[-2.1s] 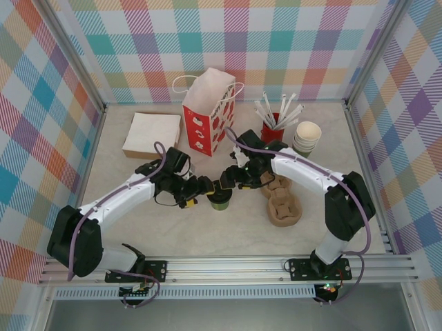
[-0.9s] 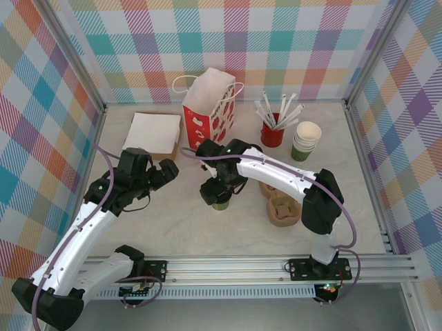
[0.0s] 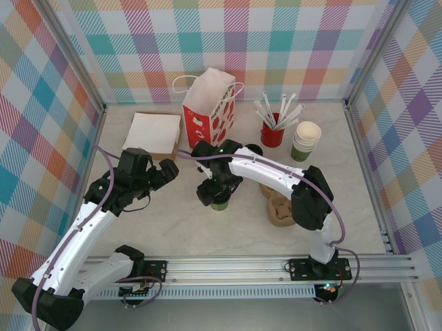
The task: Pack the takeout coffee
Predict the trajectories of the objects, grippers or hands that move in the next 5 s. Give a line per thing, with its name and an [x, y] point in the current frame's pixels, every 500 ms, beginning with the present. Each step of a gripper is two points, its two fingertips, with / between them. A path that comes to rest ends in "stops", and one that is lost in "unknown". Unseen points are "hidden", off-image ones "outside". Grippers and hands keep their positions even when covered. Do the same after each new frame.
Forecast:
green coffee cup with black lid: [220, 196] [220, 196] [229, 191] [301, 161] [308, 166] [307, 163] [308, 167] [309, 177] stops
robot's left gripper: [151, 183]/[172, 169] [151, 183]/[173, 169] [151, 183]/[173, 169] [151, 183]/[173, 169] [153, 183]/[175, 170] [153, 184]/[175, 170] [154, 184]/[176, 171] [155, 184]/[177, 171] [155, 183]/[177, 169] [155, 139]/[179, 129] [171, 92]/[195, 92]
robot's right gripper: [208, 201]/[229, 186] [209, 204]/[227, 190] [220, 196]/[240, 184] [291, 161]/[315, 162] [300, 167]/[321, 169] [296, 162]/[317, 164] [299, 165]/[320, 167] [298, 176]/[319, 179] [298, 174]/[322, 178] [303, 165]/[329, 172] [297, 173]/[321, 180]

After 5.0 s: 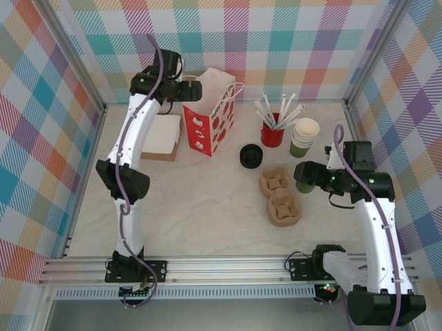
red and white paper bag: [209, 112] [209, 112] [203, 116] [194, 121] [192, 134] [194, 147] [196, 160] [197, 164] stops
robot's left gripper: [171, 92]/[195, 92] [181, 89]/[199, 91] [190, 91]/[190, 91] [179, 96]/[179, 96] [174, 133]/[174, 133] [174, 151]/[174, 150] [175, 151]/[175, 151] [177, 153]/[180, 152] [166, 154]/[179, 150] [159, 153]/[172, 149] [159, 153]/[172, 149]
robot's right gripper: [297, 173]/[321, 180] [294, 174]/[317, 181] [294, 173]/[316, 181] [295, 170]/[318, 179] [293, 182]/[313, 191] [284, 192]/[303, 201] [276, 197]/[292, 204] [281, 195]/[297, 200] [279, 196]/[291, 199] [281, 199]/[289, 200] [284, 200]/[287, 201]

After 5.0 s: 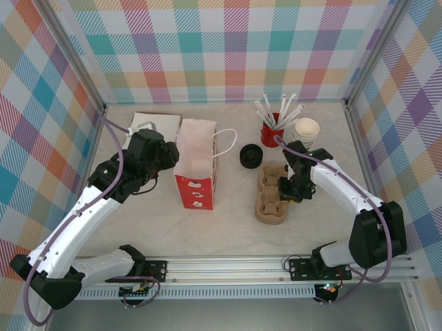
brown pulp cup carrier: [273, 193] [273, 193] [272, 192] [271, 191] [270, 190] [275, 162] [280, 133] [280, 116] [273, 118] [263, 121] [246, 132]
robot's left gripper: [159, 153]/[172, 149] [159, 153]/[172, 149] [159, 152]/[172, 148] [159, 151]/[173, 146] [160, 149]/[173, 145] [161, 150]/[175, 146] [179, 143]/[194, 141] [221, 128]/[232, 127] [245, 132]/[251, 132] [246, 134]/[247, 134] [224, 145]/[224, 145]
robot's right gripper: [284, 200]/[287, 201] [283, 200]/[287, 201] [277, 198]/[280, 198] [280, 196]/[284, 197] [280, 196]/[283, 197] [275, 188]/[275, 189] [287, 157]/[287, 158] [294, 132]/[294, 132] [285, 134]/[285, 134] [282, 134]/[284, 136] [275, 145]/[289, 137]

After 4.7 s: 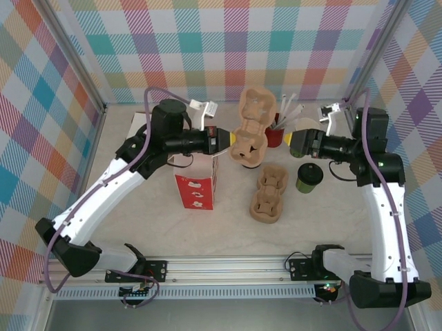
red and white paper bag: [196, 163] [196, 163] [196, 163] [196, 163] [196, 163] [196, 163] [196, 163] [196, 164] [200, 167] [209, 173] [213, 173]
brown pulp cup carrier: [253, 127] [241, 135] [240, 137] [239, 137] [239, 137] [243, 143] [258, 152] [262, 151] [253, 147] [227, 140] [215, 136]
robot's left gripper: [235, 139]/[235, 139] [224, 149]/[224, 149] [224, 151]/[224, 151] [224, 151]/[224, 151] [225, 150]/[225, 150] [217, 150]/[225, 151] [162, 134]/[180, 131] [167, 148]/[181, 147] [183, 152]/[183, 152] [201, 158]/[202, 158] [190, 150]/[207, 150]
robot's right gripper: [285, 138]/[292, 139] [260, 146]/[274, 130] [239, 150]/[247, 128] [237, 148]/[243, 129] [235, 146]/[239, 132] [238, 146]/[242, 134] [256, 159]/[261, 148] [262, 164]/[268, 154] [248, 150]/[254, 140] [225, 141]/[230, 135] [214, 139]/[217, 136]

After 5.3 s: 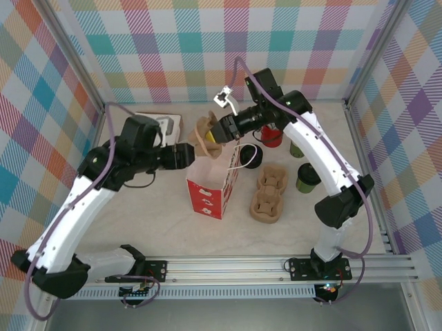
brown pulp cup carrier: [207, 136] [206, 143] [210, 146] [215, 149] [217, 156] [216, 160] [217, 165] [217, 169] [218, 171] [219, 174] hidden
robot's left gripper: [173, 154]/[192, 153] [177, 175]/[195, 169] [175, 178]/[192, 173] [178, 178]/[194, 173] [180, 177]/[194, 173] [182, 173]/[192, 170] [189, 170]/[195, 168] [190, 169]/[195, 167] stops
robot's right gripper: [207, 139]/[211, 136] [206, 146]/[209, 144] [211, 150]/[215, 148] [216, 151]/[221, 148] [219, 158]/[224, 154] [221, 161]/[226, 155] [222, 167]/[226, 160] [223, 169]/[227, 163] [225, 173]/[229, 167] [227, 176]/[230, 169] [226, 179]/[229, 172]

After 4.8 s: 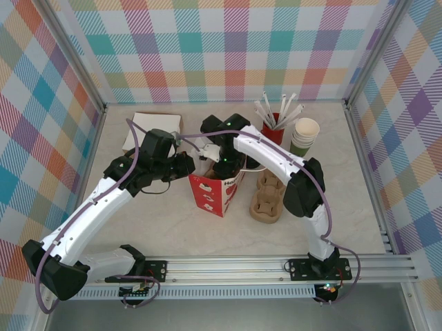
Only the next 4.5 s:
red and white paper bag: [217, 170] [217, 170] [220, 172] [218, 168] [213, 166] [218, 167] [209, 166] [207, 163] stops
brown pulp cup carrier: [220, 177] hidden hidden hidden hidden hidden [212, 177] [209, 176] stops
robot's left gripper: [191, 166]/[193, 165] [191, 165]/[192, 165] [190, 166]/[191, 166] [189, 163]/[190, 163] [186, 161]/[187, 161] [187, 161]/[187, 161] [186, 161]/[186, 161] [186, 161]/[186, 161] stops
robot's right gripper: [226, 177]/[229, 171] [227, 183]/[231, 176] [231, 189]/[234, 182] [227, 186]/[232, 176] [218, 177]/[228, 162] [212, 169]/[227, 150] [210, 162]/[226, 143] [206, 153]/[223, 134] [216, 136]/[238, 117] [272, 134]/[301, 127]

